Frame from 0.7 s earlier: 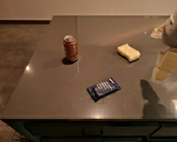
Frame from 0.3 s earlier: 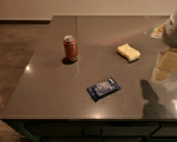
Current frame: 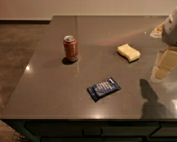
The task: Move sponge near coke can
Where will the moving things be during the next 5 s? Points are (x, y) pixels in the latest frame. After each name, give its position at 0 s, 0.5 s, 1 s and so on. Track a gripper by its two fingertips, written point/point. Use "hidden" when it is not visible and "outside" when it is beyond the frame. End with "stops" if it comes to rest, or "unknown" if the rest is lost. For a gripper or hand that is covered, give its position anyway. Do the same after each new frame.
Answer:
yellow sponge: (129, 53) (129, 53) (129, 53) (129, 53) (129, 53) (129, 53) (129, 53) (126, 52) (123, 52) (113, 50) (102, 50)
robot gripper: (155, 80)/(152, 35) (141, 71)/(146, 33) (132, 65)/(141, 34) (125, 60)/(136, 36) (122, 58)/(134, 38) (120, 58)/(132, 41) (118, 58)/(131, 43) (119, 55)/(127, 45) (119, 53)/(124, 47) (109, 51)/(113, 45) (99, 52)/(103, 46)

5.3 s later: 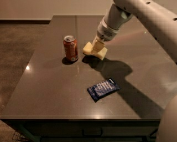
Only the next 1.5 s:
yellow sponge: (95, 51) (91, 52) (90, 52) (89, 52)
robot gripper: (93, 54)/(96, 47) (90, 56)/(92, 49) (90, 56)/(91, 49) (89, 57)/(90, 47)

